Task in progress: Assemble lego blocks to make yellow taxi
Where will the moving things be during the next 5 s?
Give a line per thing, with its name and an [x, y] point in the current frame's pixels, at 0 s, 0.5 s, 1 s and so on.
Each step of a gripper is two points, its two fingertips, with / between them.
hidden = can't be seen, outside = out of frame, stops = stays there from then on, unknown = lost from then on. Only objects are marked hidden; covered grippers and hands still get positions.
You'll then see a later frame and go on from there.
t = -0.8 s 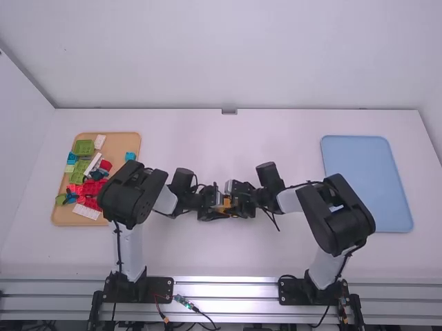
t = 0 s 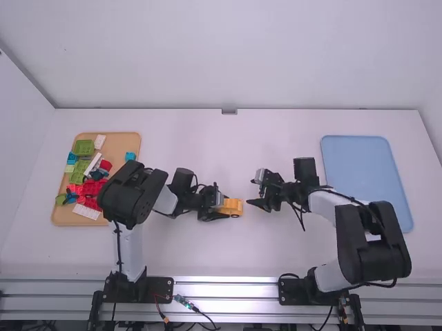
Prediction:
yellow toy taxi: [229, 207] [229, 207] [229, 207] [228, 206] [228, 207] [229, 205] [271, 174] [333, 172] [347, 175] [350, 178] [350, 179]
robot's left gripper: [229, 200]/[229, 215] [228, 194]/[229, 219] [218, 191]/[220, 217] [201, 177]/[207, 203] [198, 175]/[204, 201] [198, 175]/[204, 201] [198, 173]/[205, 199] [198, 172]/[205, 198] [197, 172]/[205, 198] [194, 171]/[204, 195] [193, 174]/[213, 190]
robot's right gripper: [247, 201]/[250, 182] [252, 210]/[259, 187] [236, 220]/[239, 195] [223, 219]/[223, 194] [221, 215]/[224, 197] [222, 212]/[225, 197] [265, 177]/[275, 165] [328, 171]/[344, 167] [339, 172]/[354, 171] [332, 171]/[358, 169] [316, 162]/[345, 158]

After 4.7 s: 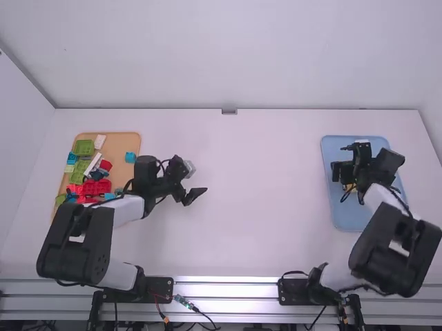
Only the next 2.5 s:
robot's left gripper: [192, 167]/[206, 188] [183, 173]/[207, 185] [166, 169]/[193, 175] [143, 176]/[164, 178] [145, 202]/[155, 202] [143, 192]/[146, 192]
robot's right gripper: [332, 163]/[360, 159] [295, 167]/[324, 159] [262, 173]/[289, 162] [288, 177]/[310, 175] [303, 203]/[314, 203] [310, 197]/[313, 197]

